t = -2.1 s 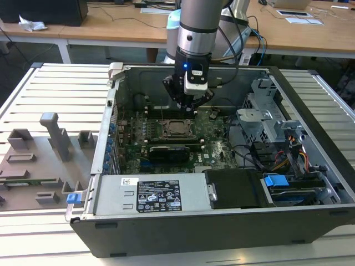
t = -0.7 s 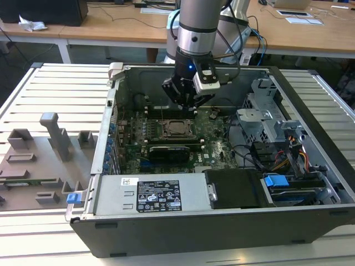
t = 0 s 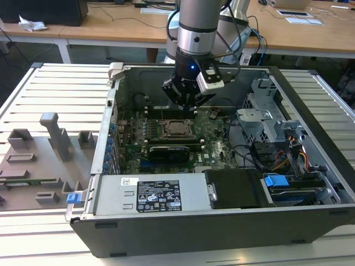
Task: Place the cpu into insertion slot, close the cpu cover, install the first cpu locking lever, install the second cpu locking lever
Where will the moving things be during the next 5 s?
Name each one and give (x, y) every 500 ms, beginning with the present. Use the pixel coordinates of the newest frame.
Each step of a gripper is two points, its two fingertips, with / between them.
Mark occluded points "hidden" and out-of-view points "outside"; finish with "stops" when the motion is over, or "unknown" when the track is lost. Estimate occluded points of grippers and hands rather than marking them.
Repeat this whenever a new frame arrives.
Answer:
gripper: (186, 118)/(185, 118) (186, 118)/(186, 118) (186, 118)/(186, 118) (186, 116)/(186, 116) (186, 116)/(185, 116) (178, 116)/(178, 116) (172, 116)/(172, 116) (167, 116)/(166, 116) (163, 116)/(162, 116) (158, 116)/(158, 116) (155, 116)/(155, 116)

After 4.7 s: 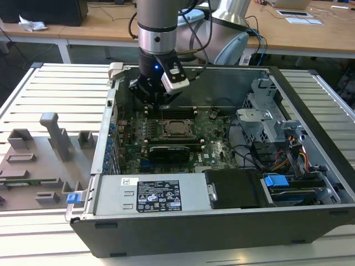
metal CPU locking lever: (162, 113) (162, 113) (162, 113) (162, 113) (162, 113) (162, 113) (162, 113) (166, 113) (173, 115) stops
gripper: (157, 116)/(157, 116) (154, 116)/(153, 116) (151, 116)/(151, 116) (147, 116)/(147, 116) (147, 109)/(147, 109) (151, 106)/(151, 106) (158, 106)/(158, 106) (163, 105)/(162, 105) (165, 105)/(165, 105) (165, 107)/(165, 107) (165, 109)/(165, 109)

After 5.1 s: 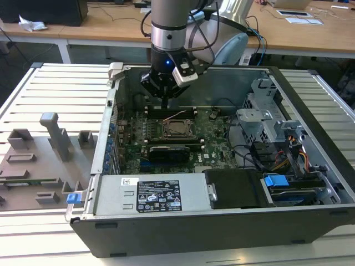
gripper: (165, 109)/(165, 109) (165, 111)/(165, 111) (165, 114)/(165, 114) (165, 116)/(165, 116) (171, 116)/(171, 116) (175, 116)/(175, 116) (178, 117)/(178, 117) (181, 118)/(181, 118) stops

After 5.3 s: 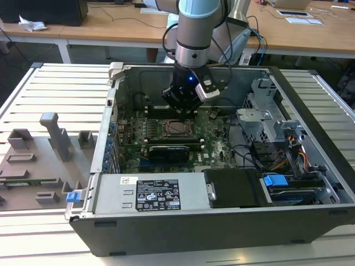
gripper: (183, 120)/(183, 120) (184, 126)/(183, 126) (184, 131)/(184, 131) (185, 130)/(184, 130) (185, 127)/(185, 127) (185, 126)/(185, 126) (185, 123)/(185, 123) (186, 120)/(186, 120) (186, 117)/(186, 117) stops

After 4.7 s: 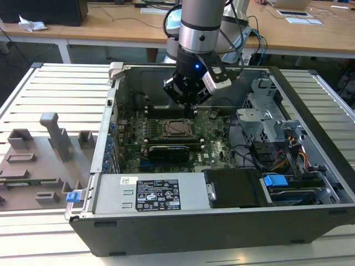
gripper: (186, 116)/(186, 116) (186, 116)/(186, 116) (187, 116)/(186, 116) (187, 122)/(187, 122) (189, 129)/(188, 129) (188, 128)/(188, 128) (187, 130)/(187, 130) (184, 134)/(183, 134) (175, 135)/(175, 135) (168, 137)/(168, 137) (165, 137)/(164, 137)

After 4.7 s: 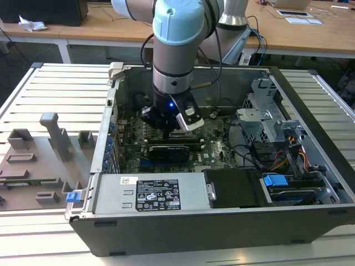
gripper: (167, 137)/(166, 137) (163, 137)/(163, 137) (162, 137)/(162, 137) (162, 136)/(162, 136) (162, 138)/(162, 138) (164, 133)/(164, 133) (168, 130)/(168, 130) (172, 128)/(172, 128) (176, 129)/(176, 129) (178, 128)/(178, 128) (179, 124)/(179, 124)

